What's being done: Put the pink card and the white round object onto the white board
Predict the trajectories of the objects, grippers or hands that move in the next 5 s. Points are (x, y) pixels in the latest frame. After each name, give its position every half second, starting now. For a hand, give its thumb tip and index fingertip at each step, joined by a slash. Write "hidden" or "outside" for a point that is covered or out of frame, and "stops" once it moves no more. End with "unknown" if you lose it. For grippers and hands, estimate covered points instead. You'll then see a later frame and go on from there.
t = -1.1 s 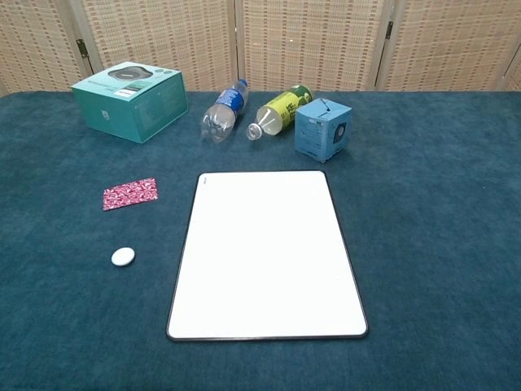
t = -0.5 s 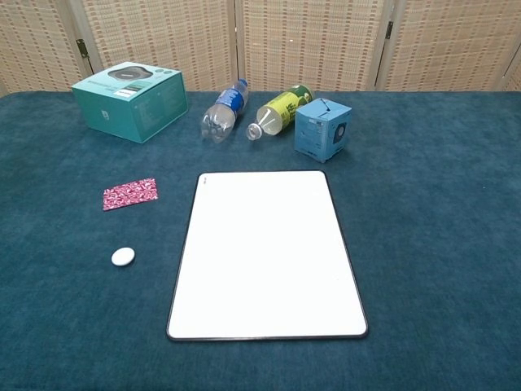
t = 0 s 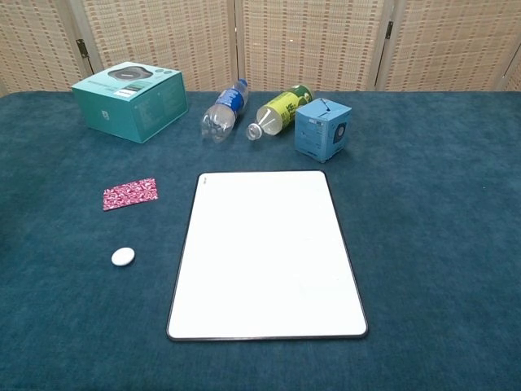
pink patterned card: (130, 194) (130, 194) (130, 194) (130, 194) (130, 194) (130, 194) (131, 196) (136, 195) (171, 192) (230, 204) (241, 224)
silver robot hand: outside (43, 164)/(72, 112) (101, 188)/(125, 145) (121, 207)/(143, 165) (123, 210)/(142, 172) (124, 211)/(140, 179) (128, 210)/(142, 183) (134, 207)/(148, 182) (165, 207)/(184, 179) (222, 221)/(247, 189) (214, 228)/(245, 191)

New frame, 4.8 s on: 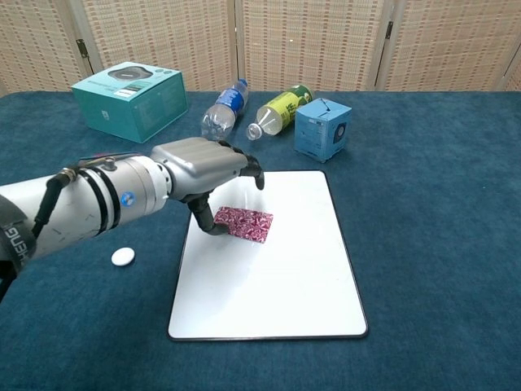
white round magnet: (123, 257) (123, 257) (123, 257) (123, 257) (123, 257) (124, 258) (127, 257) (147, 238) (197, 209) (244, 212) (248, 222)
silver robot hand: (227, 229)/(260, 187) (195, 227)/(222, 196) (134, 252)/(160, 225) (120, 262)/(144, 236) (113, 267)/(134, 245) (113, 266)/(131, 248) (117, 264)/(133, 248) (138, 246)/(153, 229) (189, 217)/(202, 200) (237, 220)/(249, 201) (239, 230)/(258, 201)

